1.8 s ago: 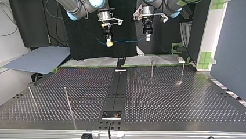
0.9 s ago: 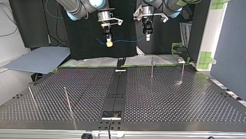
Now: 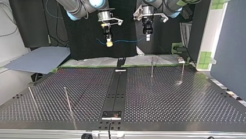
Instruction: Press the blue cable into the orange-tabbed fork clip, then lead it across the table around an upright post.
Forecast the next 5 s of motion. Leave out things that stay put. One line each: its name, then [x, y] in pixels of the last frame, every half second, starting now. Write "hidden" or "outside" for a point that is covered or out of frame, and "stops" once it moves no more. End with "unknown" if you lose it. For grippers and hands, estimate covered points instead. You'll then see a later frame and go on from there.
blue cable: [137, 41] [137, 41] [137, 41] [137, 41] [137, 41] [137, 41] [137, 40] [138, 38] [139, 35] [139, 34] [139, 39]
robot's left gripper: [148, 40] [148, 40] [148, 40] [148, 40] [148, 40] [148, 40] [148, 40] [149, 39] [155, 34] [157, 35] [157, 30]
robot's right gripper: [110, 44] [110, 44] [110, 44] [110, 44] [110, 44] [110, 44] [111, 41] [111, 38] [111, 38] [108, 42] [108, 45]

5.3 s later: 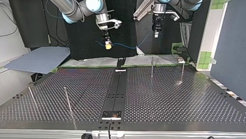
blue cable: [139, 46] [138, 50] [138, 51] [139, 52] [140, 54] stops
robot's left gripper: [156, 37] [155, 41] [154, 43] [155, 46] [157, 48] [155, 51] [156, 56] [159, 58] [159, 60] [160, 63] [161, 65]
robot's right gripper: [109, 46] [110, 46] [112, 48] [114, 52] [116, 50] [115, 52] [114, 54] [113, 54] [112, 54] stops

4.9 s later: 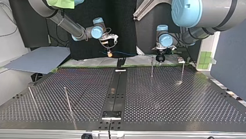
blue cable: [138, 55] [138, 55] [138, 55] [138, 56] [138, 56] [138, 59] [138, 64] stops
robot's left gripper: [160, 65] [161, 65] [161, 65] [162, 65] [161, 69] [162, 68] [162, 62] [159, 56] [159, 54] [157, 53] [156, 57]
robot's right gripper: [110, 54] [111, 56] [110, 56] [108, 58] [106, 63] stops

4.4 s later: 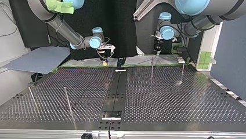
robot's left gripper: [157, 53] [156, 56] [155, 55] [155, 54] [155, 55] [155, 54] [150, 53] [148, 56] [146, 60] [145, 65] [145, 66]

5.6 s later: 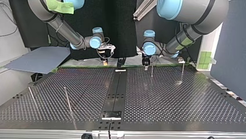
blue cable: [137, 66] [137, 66] [137, 66] [135, 68] [132, 72] [129, 75] [128, 81] [127, 88] [125, 94] [124, 99] [122, 100]
robot's left gripper: [146, 68] [146, 68] [146, 67] [144, 67] [139, 71] [138, 73] [137, 77] [138, 80] [138, 83] [136, 88] [134, 94]
robot's right gripper: [106, 63] [106, 63] [106, 63] [104, 64] [102, 69] [99, 75] [95, 82] [94, 86] [91, 90] [84, 95] [76, 97]

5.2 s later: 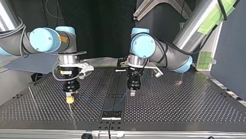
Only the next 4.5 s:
blue cable: [121, 100] [116, 101] [110, 104] [103, 106] [97, 104] [94, 101] [91, 98] [93, 95] [94, 93] [96, 92]
robot's left gripper: [133, 95] [129, 99] [120, 104] [113, 106] [100, 107] [94, 103] [95, 100] [98, 96] [99, 95] [101, 95]
robot's right gripper: [72, 98] [62, 100] [53, 101] [44, 102] [36, 101] [31, 100] [38, 97] [50, 89] [56, 86] [62, 80]

